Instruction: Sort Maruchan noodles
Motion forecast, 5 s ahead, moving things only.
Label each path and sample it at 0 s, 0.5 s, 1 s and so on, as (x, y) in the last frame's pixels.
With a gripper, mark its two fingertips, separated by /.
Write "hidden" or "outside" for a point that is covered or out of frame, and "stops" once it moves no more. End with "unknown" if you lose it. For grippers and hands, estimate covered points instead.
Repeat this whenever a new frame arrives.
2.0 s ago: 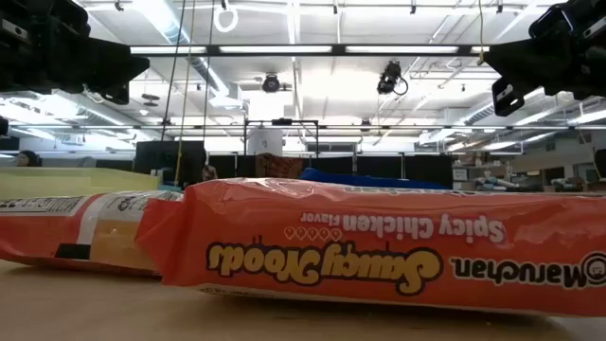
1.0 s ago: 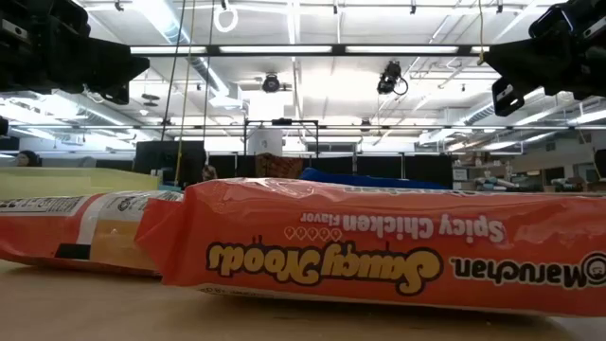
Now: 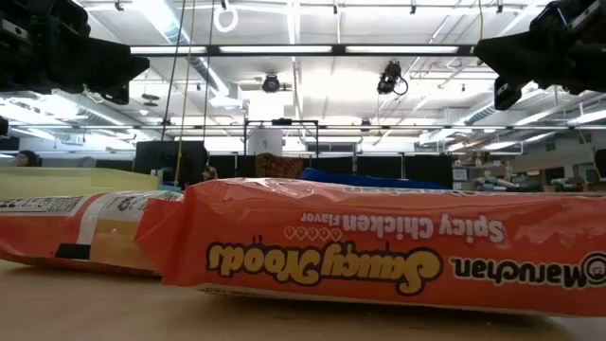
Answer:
blue soy sauce ramen packet: (373, 195) (373, 195) (373, 195) (373, 195) hidden (371, 178) (322, 102) (303, 116) (305, 136) (303, 135) (296, 128)
robot's left gripper: (148, 64)/(132, 54) (148, 64)/(132, 54) (148, 64)/(132, 54) (148, 64)/(132, 54) (148, 64)/(132, 54) (148, 64)/(132, 54) (148, 50)/(131, 37) outside (260, 54)/(258, 50) (298, 92)/(300, 95) (303, 115)/(305, 118)
robot's right gripper: (476, 46)/(472, 51) (473, 17)/(469, 22) outside (428, 91)/(388, 86) (386, 214)/(364, 189) (368, 207)/(366, 205) (332, 55)/(332, 56) (309, 85)/(309, 86) (315, 109)/(315, 109) (311, 104)/(311, 105) (305, 96)/(305, 97)

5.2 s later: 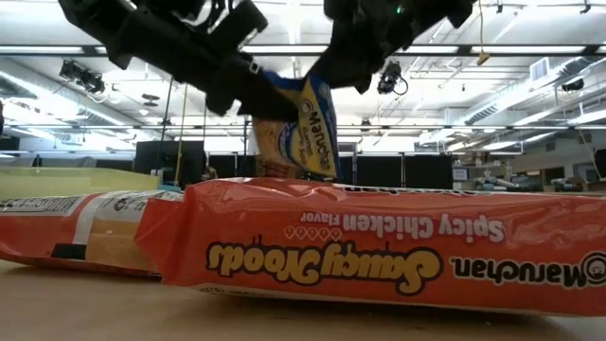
blue soy sauce ramen packet: (295, 127) (223, 85) (153, 129) (129, 161) (132, 168) (137, 173) (147, 173) (156, 161) (154, 168) (143, 168) (138, 170)
robot's left gripper: (300, 112)/(300, 113) (213, 72)/(214, 72) (156, 122)/(157, 122) (141, 151)/(142, 151) (144, 153)/(145, 153) (140, 166)/(143, 168) (150, 160)/(154, 162) (163, 146)/(164, 146) (155, 156)/(155, 156) (140, 144)/(143, 143) (103, 150)/(111, 148)
robot's right gripper: (301, 82)/(302, 87) (326, 12)/(324, 25) (320, 56)/(318, 66) (326, 63)/(322, 74) (326, 59)/(323, 72) (329, 63)/(326, 76) stops

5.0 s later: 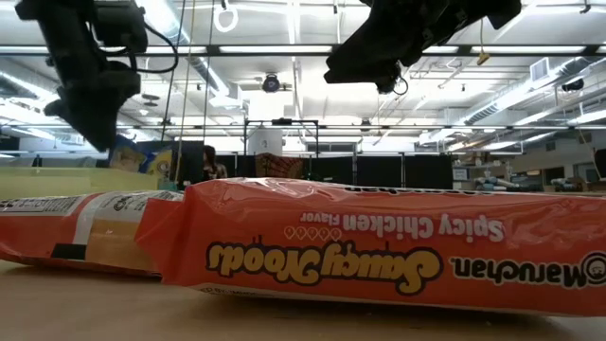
blue soy sauce ramen packet: (138, 170) (137, 170) (137, 170) (130, 171) (116, 172) (118, 172) (117, 173) (111, 174) (102, 174) stops
robot's left gripper: (103, 150)/(111, 148) (111, 117)/(116, 113) (189, 138)/(196, 138) (166, 179)/(171, 182) (147, 160)/(150, 162) (220, 127)/(226, 124) (183, 182)/(189, 183) (156, 185)/(163, 189) (217, 171)/(221, 173) (230, 195)/(221, 208) (240, 207)/(231, 219)
robot's right gripper: (328, 66)/(325, 79) (329, 69)/(327, 82) (336, 86)/(334, 97) (343, 96)/(341, 106) (342, 100)/(340, 109) (348, 119)/(346, 125) (359, 138)/(357, 145) (368, 130)/(362, 138) (361, 104)/(363, 110) (372, 80)/(376, 84) (388, 47)/(390, 55)

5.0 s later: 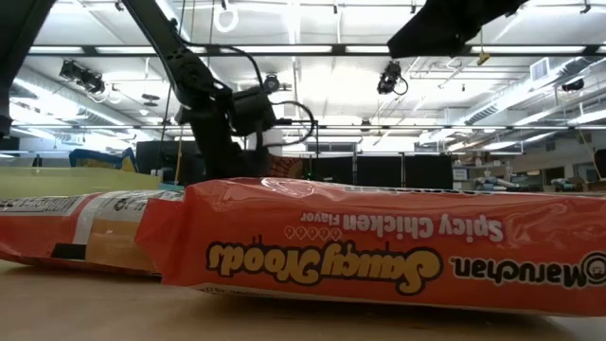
blue soy sauce ramen packet: hidden hidden (201, 152) (171, 155) (140, 158) (116, 162) (119, 167) (122, 171) stops
robot's left gripper: (240, 207)/(231, 219) (251, 198)/(251, 199) (182, 114)/(182, 114) (146, 117)/(146, 117) (119, 124)/(119, 124) (117, 144)/(117, 144) (141, 128)/(137, 129) (223, 24)/(221, 19) outside (201, 28)/(192, 22) (192, 23)/(182, 17)
robot's right gripper: (388, 47)/(390, 55) (391, 37)/(392, 46) (363, 68)/(365, 73) (338, 113)/(342, 112) (334, 113)/(337, 114) (332, 107)/(333, 111) (373, 103)/(377, 104) (444, 178)/(452, 174) (454, 212)/(465, 207) (468, 174)/(480, 167) (469, 217)/(486, 209)

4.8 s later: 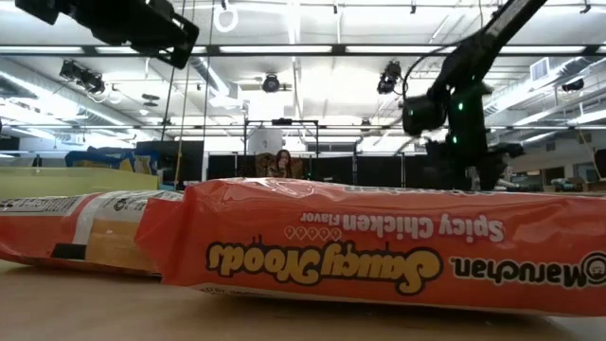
blue soy sauce ramen packet: hidden hidden (424, 192) (373, 152) (355, 140) (358, 141) (352, 135) (239, 100) (184, 25) (223, 0) hidden
robot's left gripper: (184, 40)/(173, 34) (211, 33)/(203, 28) (264, 62)/(262, 62) (327, 66)/(333, 68) (347, 114)/(350, 129) (353, 111)/(355, 122) (357, 112)/(359, 113) (249, 80)/(247, 80) outside outside outside
robot's right gripper: (470, 207)/(488, 200) (467, 221)/(475, 217) (429, 161)/(429, 161) (363, 100)/(363, 101) (352, 99)/(353, 99) (353, 96)/(353, 97) (345, 94)/(347, 96) outside (296, 13)/(302, 24) outside outside

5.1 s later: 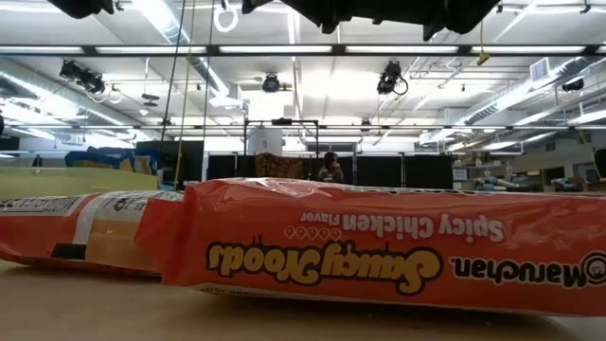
blue soy sauce ramen packet: (99, 175) (99, 175) (99, 175) (99, 175) (99, 175) (99, 175) (99, 175) (99, 175) (96, 175) (79, 175) (62, 174)
blue soy sauce ramen packet: (122, 172) (122, 172) (122, 172) (122, 172) (122, 172) (122, 172) (122, 172) (122, 172) (120, 172) (107, 171) (95, 170)
blue soy sauce ramen packet: hidden (275, 11) (279, 43) (280, 47) (276, 34) (216, 35) (184, 68) (170, 121) (157, 164) (145, 167) (133, 170)
robot's left gripper: outside outside (282, 24)/(280, 15) (276, 32)/(273, 20) (296, 51)/(289, 37) (241, 38)/(234, 34) (174, 104)/(170, 107) (153, 151)/(151, 153) (143, 171)/(139, 172) (120, 183)/(112, 184) (111, 168)/(101, 167)
robot's right gripper: outside (276, 29)/(277, 32) (284, 62)/(286, 64) (287, 65)/(288, 66) (282, 49)/(283, 51) (313, 30)/(315, 34) (361, 99)/(355, 102) (339, 108)/(332, 109) (337, 115)/(331, 117) (335, 120)/(331, 122) (347, 115)/(344, 113)

